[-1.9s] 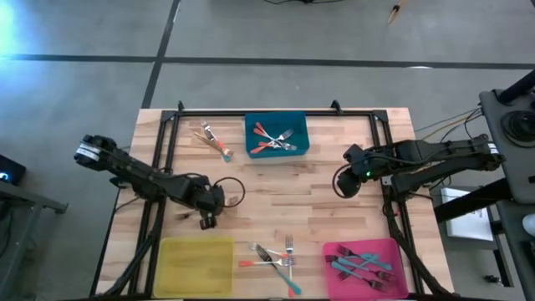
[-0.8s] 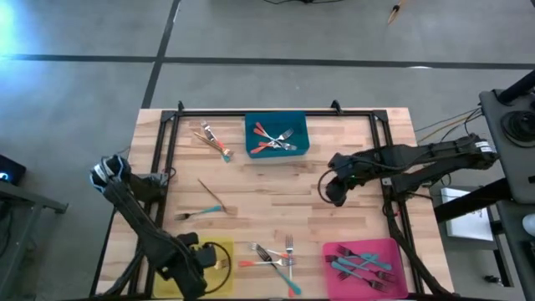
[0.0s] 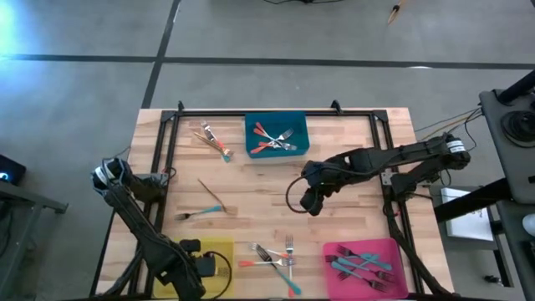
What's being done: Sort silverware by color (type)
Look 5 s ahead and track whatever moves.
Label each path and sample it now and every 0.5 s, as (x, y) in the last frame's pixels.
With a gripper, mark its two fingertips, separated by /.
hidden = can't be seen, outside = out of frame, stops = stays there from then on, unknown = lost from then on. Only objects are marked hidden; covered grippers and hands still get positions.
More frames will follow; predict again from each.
orange-handled silver fork: (267, 263) (267, 263) (267, 263) (267, 263) (267, 262) (268, 261) (269, 260) hidden (283, 125) (277, 135) (275, 138)
robot's left gripper: (199, 276)/(199, 281) (195, 266)/(194, 277) (185, 237)/(184, 248) (181, 224)/(180, 234) (181, 221)/(180, 232) (182, 220)/(182, 231) (182, 220)/(182, 231) (186, 217)/(186, 227) (187, 214)/(191, 224) (195, 205)/(200, 214) (216, 226)/(214, 237)
robot's right gripper: (304, 199)/(308, 194) (299, 226)/(303, 221) (278, 257)/(279, 250) (265, 267)/(266, 260) (267, 265)/(268, 259) (268, 262)/(268, 261) (269, 259)/(269, 259) (265, 185)/(265, 184) (282, 124)/(282, 124) (294, 134)/(296, 131) (303, 166)/(305, 162)

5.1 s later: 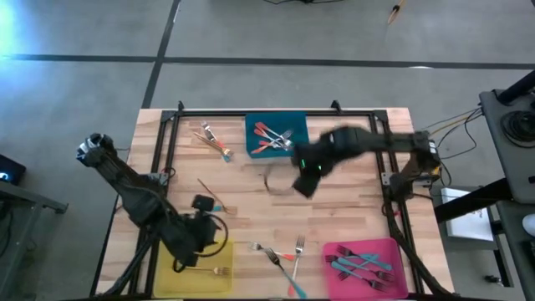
teal-handled dark fork: (286, 273) (286, 273) (286, 273) (286, 273) (285, 269) (287, 261) (291, 248) (289, 203) (289, 195) (291, 193) (293, 193)
robot's left gripper: (221, 231)/(218, 242) (254, 255)/(249, 265) (281, 274)/(277, 282) (286, 272)/(282, 278) (284, 270)/(283, 272) (274, 268)/(274, 268) (282, 244)/(282, 244) (287, 206)/(287, 206) (290, 196)/(290, 196) stops
robot's right gripper: (306, 177)/(309, 173) (326, 214)/(329, 209) (333, 226)/(336, 221) (336, 231)/(338, 226) (336, 231)/(338, 227) (337, 231)/(339, 226) (336, 227)/(338, 222) (331, 204)/(334, 200) (318, 196)/(325, 189) (302, 181)/(309, 174) (296, 173)/(302, 169)

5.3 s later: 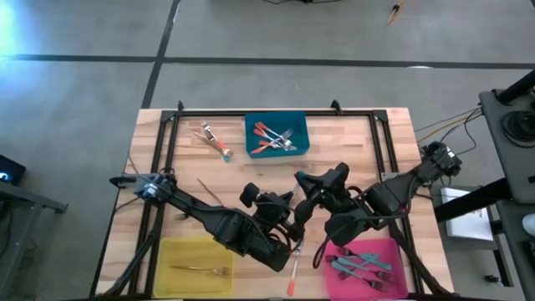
teal-handled dark fork: (294, 193) hidden (357, 267) stops
orange-handled silver fork: (273, 250) (273, 250) (273, 250) (273, 250) (273, 250) (273, 250) hidden hidden hidden hidden (280, 153)
robot's left gripper: (291, 192)/(292, 192) (277, 189)/(277, 189) (269, 198)/(269, 198) (271, 229)/(271, 229) (273, 265)/(275, 272) (278, 269)/(275, 277) (276, 250)/(274, 255) (266, 246)/(264, 250) (265, 245)/(265, 246) (265, 218)/(265, 219) (278, 144)/(278, 144)
robot's right gripper: (297, 172)/(298, 172) (322, 201)/(322, 201) (349, 248)/(349, 248) (351, 257)/(351, 254) (356, 262)/(356, 253) (357, 261)/(357, 253) (355, 261)/(356, 254) (355, 261)/(357, 254) (353, 259)/(355, 253) (350, 257)/(353, 251) (338, 248)/(342, 243)

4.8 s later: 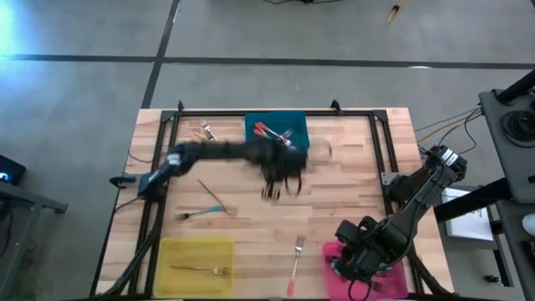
orange-handled silver fork: (284, 173) (273, 122) (270, 131) stops
robot's left gripper: (277, 176)/(277, 176) (269, 124)/(269, 125) (255, 136)/(256, 141) (258, 146)/(259, 151) (219, 143)/(222, 148) (213, 182)/(214, 188) (211, 208)/(210, 214) (223, 214)/(222, 219) (233, 219)/(232, 226) (232, 217)/(231, 224) (224, 215)/(223, 222)
robot's right gripper: (345, 253)/(348, 247) (330, 240)/(335, 237) (325, 230)/(328, 225) (313, 216)/(315, 210) (296, 226)/(299, 222) (289, 231)/(293, 228) (296, 263)/(292, 258) (303, 260)/(298, 256) (301, 258)/(296, 255) (299, 257)/(297, 255) (284, 248)/(284, 248)

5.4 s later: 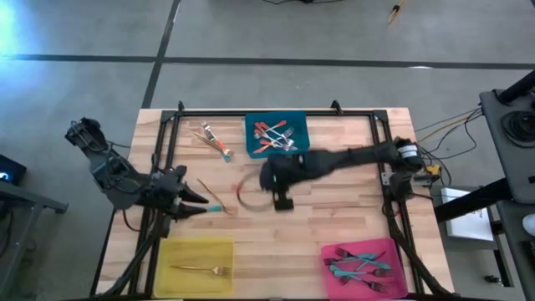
robot's left gripper: (209, 204)/(208, 210) (200, 163)/(201, 169) (194, 153)/(196, 157) (184, 191)/(187, 195) (192, 206)/(192, 211) (195, 201)/(196, 206) (204, 191)/(206, 198) (213, 195)/(213, 202) (221, 196)/(221, 204) (224, 197)/(223, 204) (225, 199)/(225, 200)
robot's right gripper: (268, 187)/(268, 187) (280, 134)/(280, 134) (284, 136)/(285, 134) (282, 139)/(284, 136) (283, 149)/(285, 145) (293, 166)/(296, 161) stops

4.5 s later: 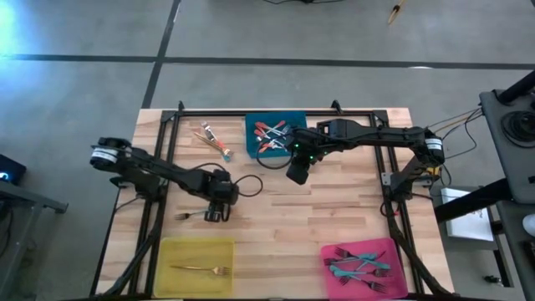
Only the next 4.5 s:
gold fork: hidden (218, 199) (227, 194) (203, 245) (199, 271) (201, 275) stops
teal-handled dark fork: (198, 212) (198, 212) (198, 212) hidden (198, 212) (198, 212) (198, 212) (198, 212) (198, 213) (212, 200)
robot's left gripper: (224, 197)/(223, 204) (225, 199)/(225, 200) (232, 198)/(232, 198) (194, 255)/(194, 255) (195, 266)/(194, 271) (200, 229)/(200, 238) (205, 214)/(206, 222) (196, 206)/(197, 214) (197, 211)/(198, 213) (207, 209)/(207, 209)
robot's right gripper: (293, 164)/(296, 159) (293, 164)/(296, 159) (294, 165)/(296, 159) (295, 166)/(298, 161) (296, 167)/(299, 162) (306, 170)/(309, 164) (309, 170)/(312, 165) (308, 170)/(310, 165) (305, 169)/(308, 164) (303, 169)/(306, 164)

